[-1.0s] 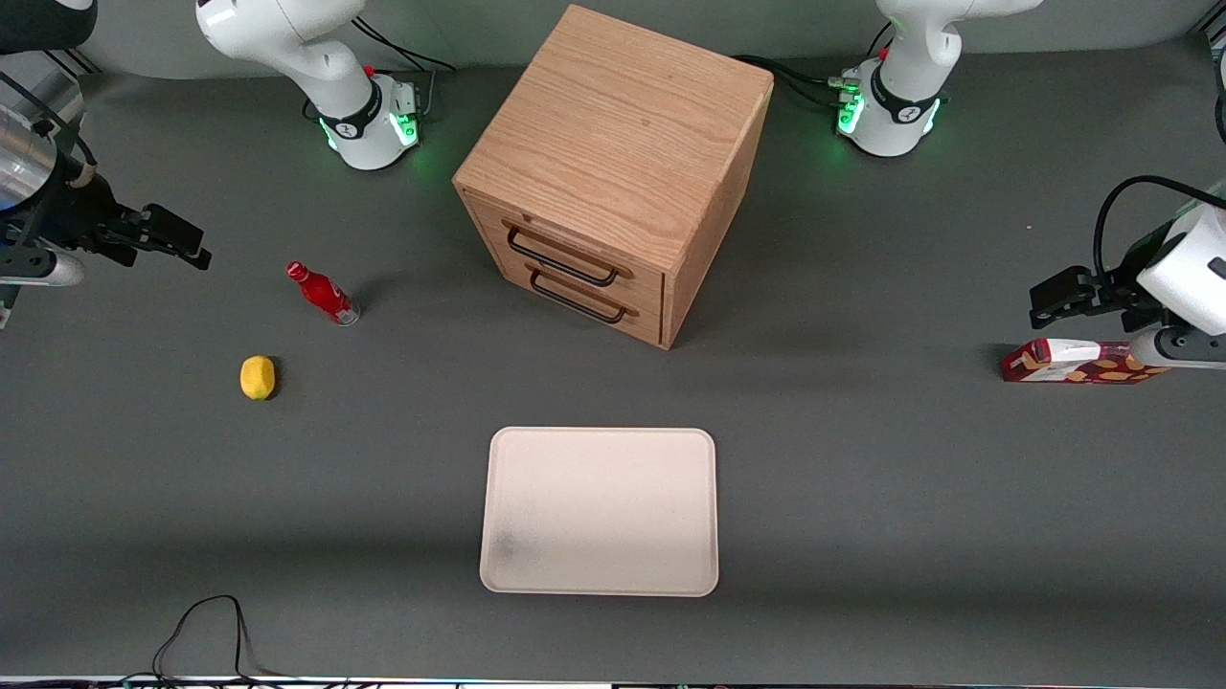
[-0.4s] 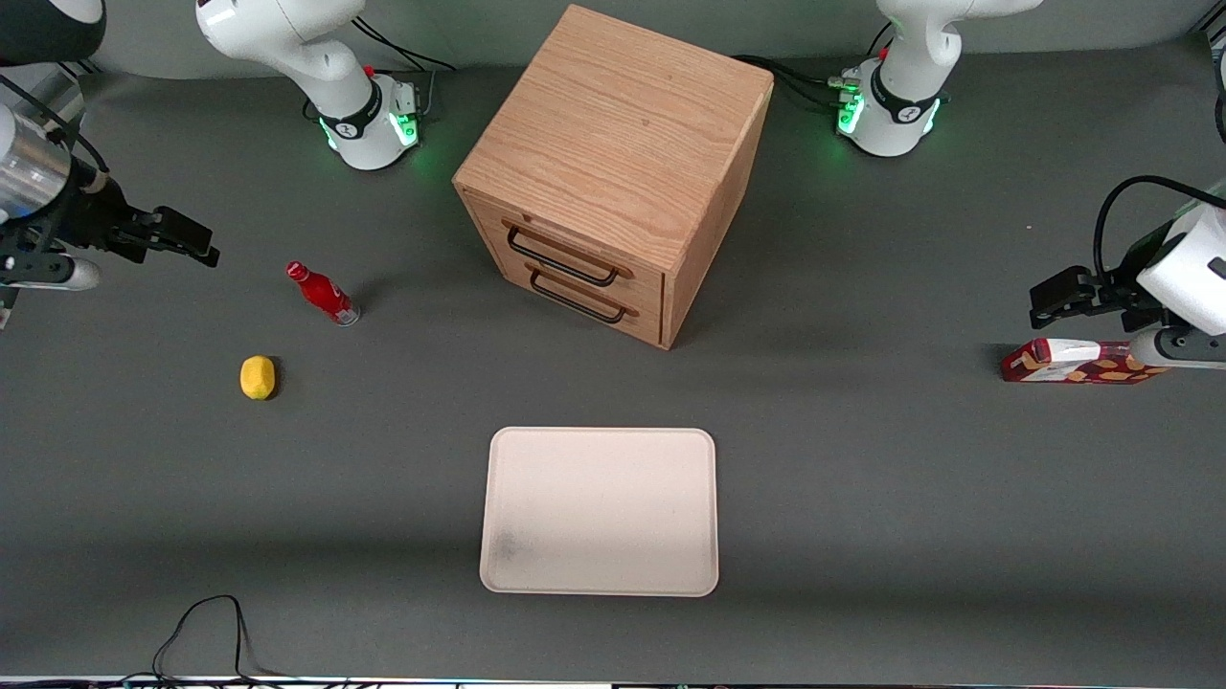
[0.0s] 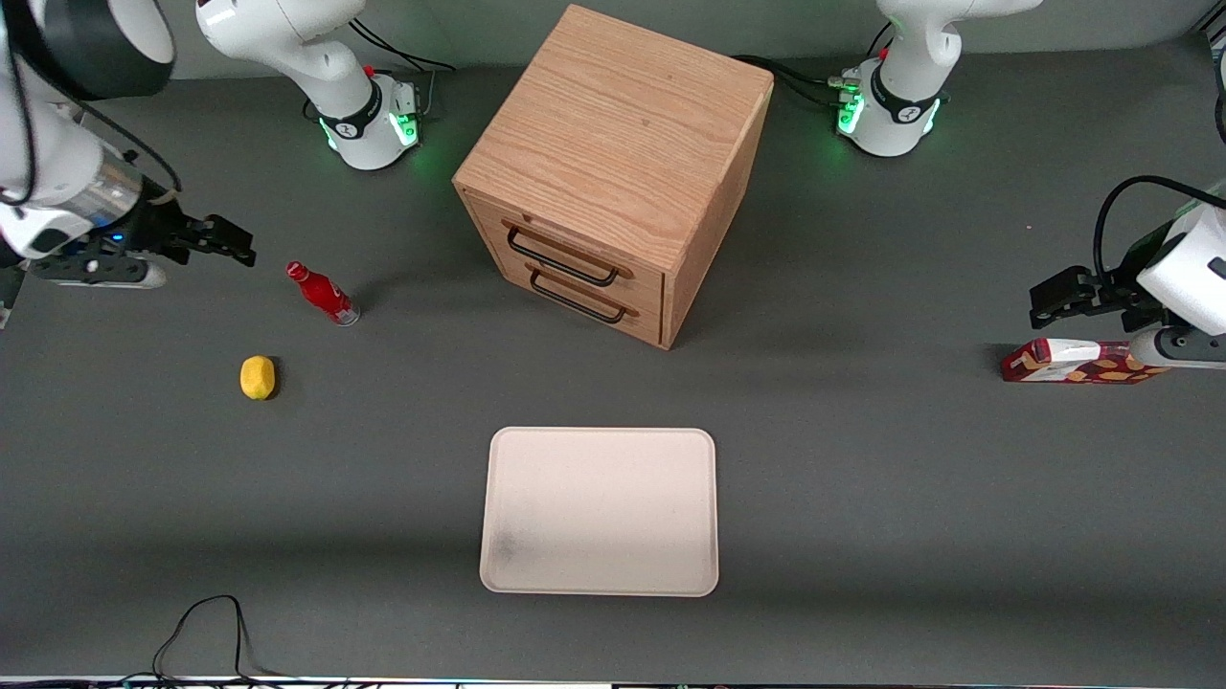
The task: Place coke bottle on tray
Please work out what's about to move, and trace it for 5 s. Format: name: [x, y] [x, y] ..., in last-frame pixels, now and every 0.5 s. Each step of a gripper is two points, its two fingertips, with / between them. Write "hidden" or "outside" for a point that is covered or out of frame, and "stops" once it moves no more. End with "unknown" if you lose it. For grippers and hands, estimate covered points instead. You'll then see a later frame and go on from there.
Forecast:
red coke bottle: [324, 295] [324, 295] [324, 295] [324, 295] [324, 295] [323, 296] [318, 302] [312, 308] [294, 328] [322, 367] [411, 444]
gripper: [189, 259]/[250, 261] [261, 264]/[314, 262] [264, 276]/[314, 275] [269, 281]/[317, 282] [279, 283]/[319, 283] [287, 283]/[320, 283] [302, 285]/[319, 285] [282, 295]/[301, 294] [253, 309]/[277, 308] [275, 346]/[303, 344] [384, 432]/[409, 427]

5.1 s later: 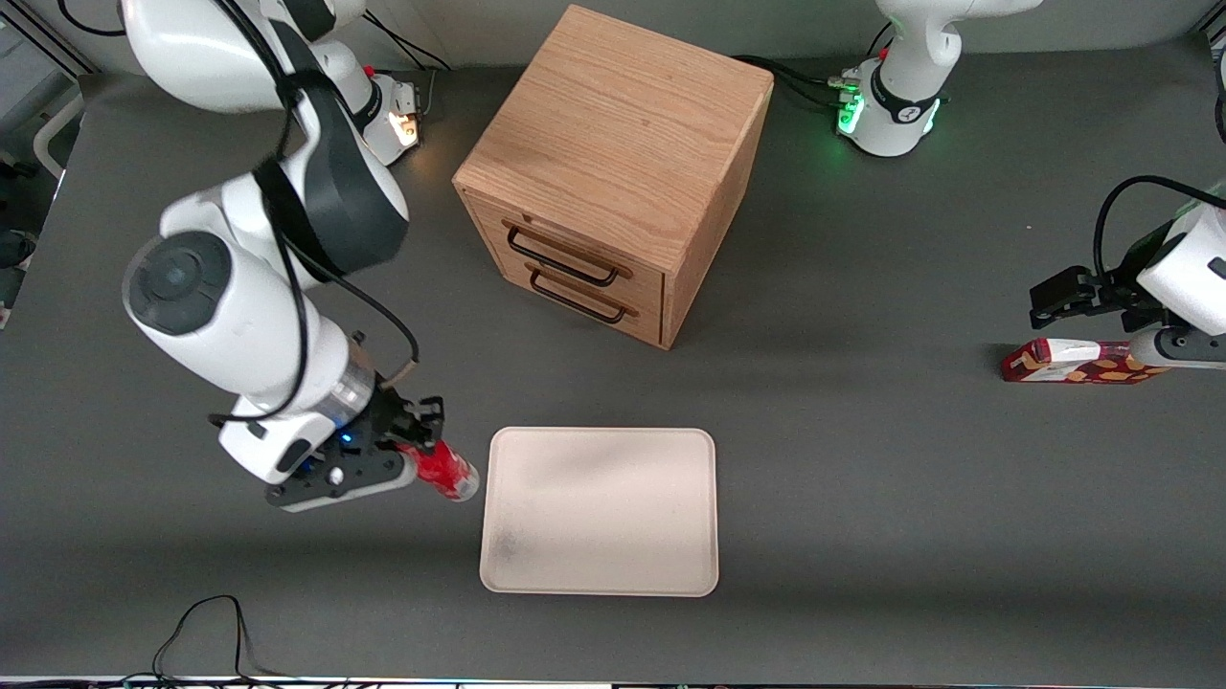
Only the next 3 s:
red coke bottle: [439, 467] [476, 512] [502, 542] [509, 551] stops
gripper: [407, 457]/[432, 451] [449, 509]/[472, 504] [472, 532]/[493, 527] [479, 539]/[499, 534] [466, 541]/[512, 530] [452, 548]/[514, 534] [343, 463]/[412, 453]

